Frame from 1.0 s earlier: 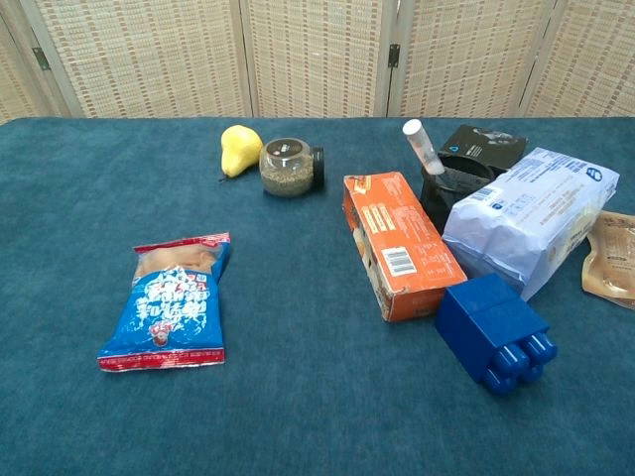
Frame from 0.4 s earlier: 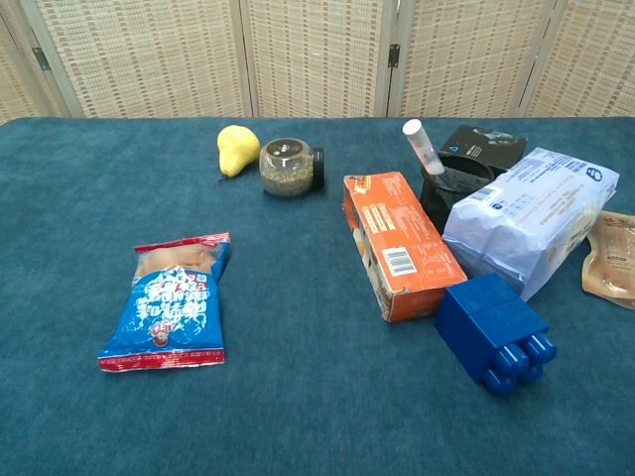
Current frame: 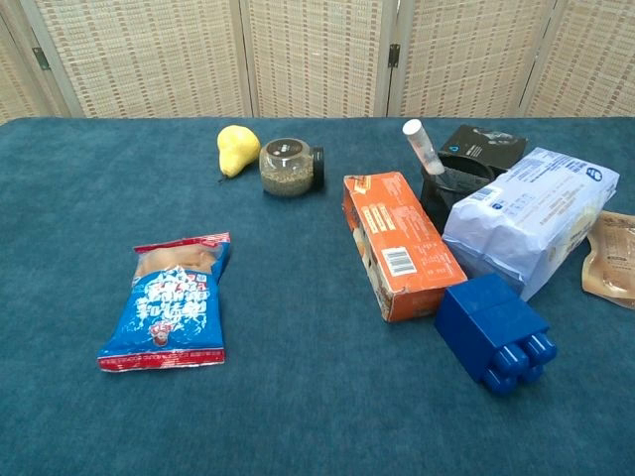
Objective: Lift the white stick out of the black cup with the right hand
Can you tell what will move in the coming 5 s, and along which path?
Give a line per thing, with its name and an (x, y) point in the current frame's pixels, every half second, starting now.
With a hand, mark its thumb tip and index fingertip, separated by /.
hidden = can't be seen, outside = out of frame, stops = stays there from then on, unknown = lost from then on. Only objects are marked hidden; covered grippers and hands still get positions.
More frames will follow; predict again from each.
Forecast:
clear tube with white cap: (439, 174) (439, 174) (439, 174) (439, 174) (437, 172) (454, 137) (531, 59) (578, 53) (576, 39) (591, 37) (593, 54)
right robot hand: outside (545, 163)/(518, 99) (451, 167)/(442, 138) (429, 176)/(428, 143) (425, 173)/(427, 145) (447, 136)/(447, 121) (534, 49)/(533, 37) (579, 43)/(577, 29) (582, 22)/(580, 11) (600, 19)/(596, 9) (597, 41)/(596, 29)

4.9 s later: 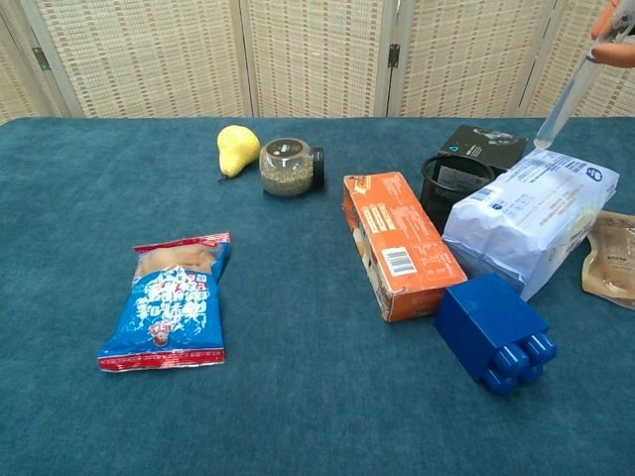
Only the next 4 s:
clear tube with white cap: (593, 60) (589, 30) (607, 50) (597, 40) (594, 43) (585, 54) (542, 67) (499, 112) (482, 144)
right robot hand: (593, 52)/(593, 37) (612, 1)/(608, 0) (605, 44)/(607, 27) (608, 25)/(606, 12) (606, 29)/(604, 15) (589, 47)/(589, 31) (546, 58)/(545, 46) (496, 108)/(497, 96) (478, 139)/(478, 128)

